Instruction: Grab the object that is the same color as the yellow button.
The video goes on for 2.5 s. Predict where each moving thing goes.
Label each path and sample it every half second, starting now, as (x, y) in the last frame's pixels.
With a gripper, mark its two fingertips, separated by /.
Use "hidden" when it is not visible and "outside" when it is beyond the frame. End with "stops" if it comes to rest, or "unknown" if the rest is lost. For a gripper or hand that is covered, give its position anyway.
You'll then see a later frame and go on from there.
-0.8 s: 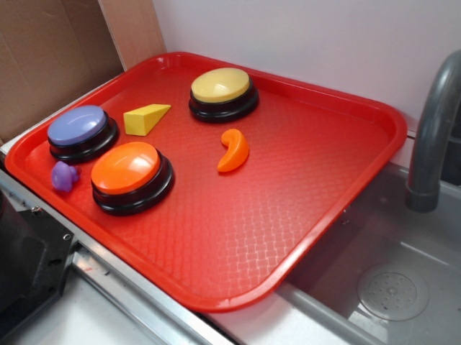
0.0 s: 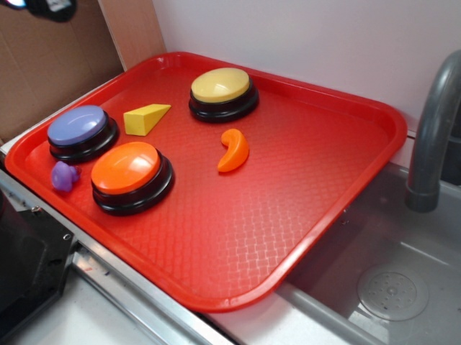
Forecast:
yellow wedge block: (145, 119) (145, 119) (145, 119) (142, 119) (141, 119) (135, 121)
robot's right gripper: (33, 7)/(68, 14) (96, 55)/(131, 65) (121, 91)/(154, 103) (125, 108)/(156, 120) (134, 112)/(161, 123) (124, 112)/(147, 120)

